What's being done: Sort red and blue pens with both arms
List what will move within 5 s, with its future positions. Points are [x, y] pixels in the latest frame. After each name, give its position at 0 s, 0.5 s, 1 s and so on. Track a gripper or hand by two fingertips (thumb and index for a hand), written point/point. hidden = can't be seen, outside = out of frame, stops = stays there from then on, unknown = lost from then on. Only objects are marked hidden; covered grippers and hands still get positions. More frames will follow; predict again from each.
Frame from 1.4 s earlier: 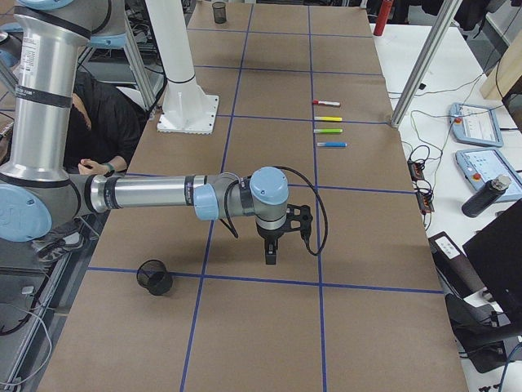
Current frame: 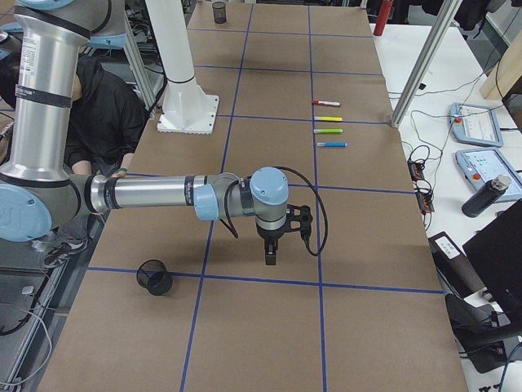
hand on the right: [119, 171]/[113, 177] [119, 171]/[113, 178] [119, 171]/[113, 178] [119, 171]/[113, 178] outside outside [82, 148]/[73, 153] [82, 151]/[75, 156] [83, 155]/[78, 161] [84, 159]/[81, 166] [85, 152]/[82, 160]
robot's left gripper: outside outside outside outside [322, 6]/[319, 14] [327, 36]/[324, 44] [327, 69]/[326, 79] [321, 82]/[321, 92] [322, 90]/[322, 100] [320, 95]/[321, 104] [319, 98]/[319, 106]
robot's right gripper: [272, 233]/[272, 260] [273, 233]/[273, 260] [289, 221]/[291, 247] [299, 207]/[306, 230] [306, 199]/[313, 221] [319, 183]/[327, 204] [327, 168]/[335, 187] [330, 156]/[337, 174] [330, 152]/[335, 170] stops

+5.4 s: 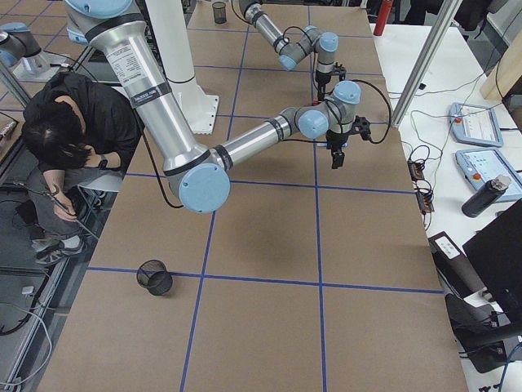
red and white pen: [326, 103] [326, 103] [326, 103] [326, 103] [330, 96] [338, 81] [344, 67] [345, 56] [345, 48] stops
hand on the right: [86, 147]/[82, 154] [83, 148]/[79, 154] [81, 156]/[78, 163] [78, 165]/[76, 172] [78, 166]/[75, 172] [83, 157]/[74, 161] [86, 149]/[75, 153] [86, 149]/[80, 154] [87, 148]/[83, 151] [87, 142]/[84, 141] [88, 136]/[84, 131]
robot's left gripper: [318, 99]/[318, 106] [318, 100]/[318, 106] [318, 101]/[318, 107] [317, 104]/[317, 106] [322, 99]/[322, 101] [330, 86]/[330, 88] [334, 68]/[335, 69] [336, 53]/[336, 54] stops
robot's right gripper: [329, 150]/[334, 168] [330, 150]/[335, 168] [330, 150]/[335, 168] [330, 150]/[335, 168] [330, 149]/[335, 167] [329, 144]/[333, 161] [331, 135]/[334, 150] [332, 133]/[334, 148] [329, 134]/[330, 147] [327, 136]/[329, 148] [325, 141]/[328, 152]

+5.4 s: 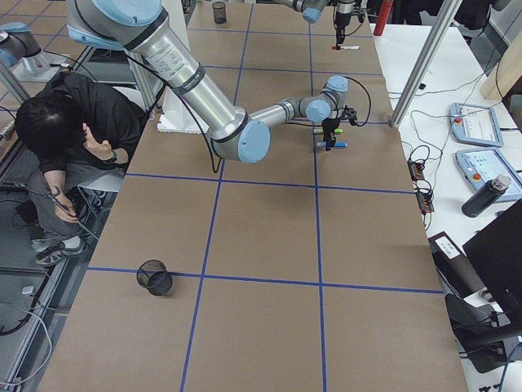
blue pen: [332, 145] [332, 145] [332, 145] [336, 144] [344, 144] [342, 172] [339, 204] [305, 244] [268, 284] [221, 286] [193, 276]
red and white pen: [346, 47] [346, 47] [346, 47] [345, 46] [344, 42] [336, 26] [328, 9] hidden hidden hidden hidden
hand on the right: [88, 132]/[84, 124] [88, 159]/[85, 159] [87, 185]/[86, 193] [85, 198]/[84, 210] [80, 198]/[80, 209] [78, 196]/[78, 208] [77, 194]/[77, 207] [86, 185]/[82, 195] [95, 175]/[88, 183] [98, 176]/[91, 185] [98, 177]/[92, 186]
hand on the left: [76, 214]/[74, 221] [77, 213]/[76, 221] [79, 213]/[78, 221] [81, 212]/[80, 220] [82, 212]/[82, 220] [83, 210]/[86, 218] [85, 208]/[90, 216] outside outside outside outside
robot's left gripper: [336, 51]/[336, 52] [336, 50]/[337, 52] [336, 50]/[337, 52] [336, 50]/[337, 52] [334, 47]/[335, 48] [331, 31]/[331, 33] [320, 13]/[319, 14] outside outside outside outside
robot's right gripper: [325, 142]/[328, 151] [324, 143]/[326, 150] [324, 144]/[325, 149] [326, 143]/[327, 145] [336, 143]/[336, 145] [334, 164]/[335, 167] [331, 203]/[333, 206] [305, 244]/[307, 247] [258, 285]/[260, 290] [212, 286]/[213, 292] [180, 268]/[180, 274]

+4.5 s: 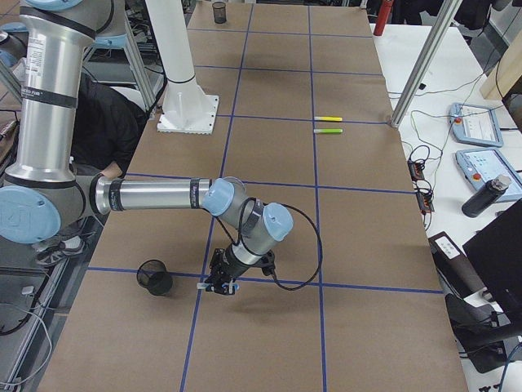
blue pen: [218, 286] [191, 275] [164, 264] [149, 260] [143, 262] [137, 264] [136, 266] hidden hidden hidden hidden
robot's right gripper: [209, 285]/[210, 290] [179, 267]/[178, 273] [155, 255]/[153, 261] [135, 255]/[133, 260] [133, 256]/[130, 262] [132, 258]/[130, 264] [132, 259]/[129, 264] [132, 260]/[129, 265] [134, 258]/[126, 270] [147, 255]/[134, 281] [188, 260]/[178, 290]

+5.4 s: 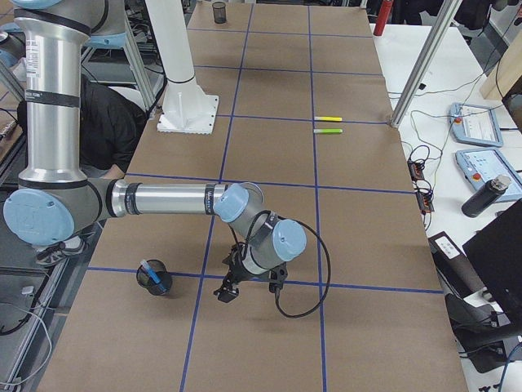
robot's right gripper: [223, 264]/[216, 293] [258, 267]/[251, 295] [275, 262]/[269, 290] [284, 258]/[279, 286] [285, 254]/[280, 282] [284, 253]/[280, 281] [284, 253]/[280, 281] [284, 251]/[280, 279] [283, 250]/[279, 278] [284, 249]/[280, 277] [287, 244]/[284, 272]

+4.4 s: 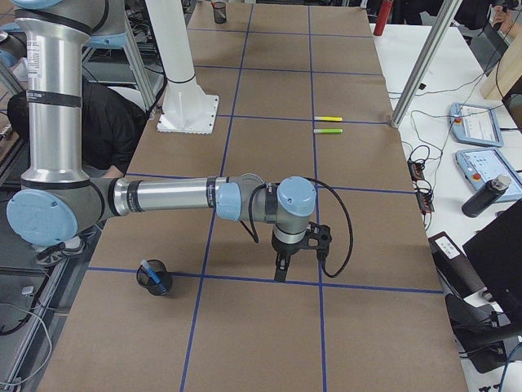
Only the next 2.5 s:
robot's left gripper: outside outside outside outside outside outside/[294, 1]
robot's right gripper: [284, 249]/[280, 277] [287, 245]/[283, 273] [292, 238]/[289, 266] [297, 236]/[295, 263] [309, 228]/[305, 254] [318, 228]/[314, 255]

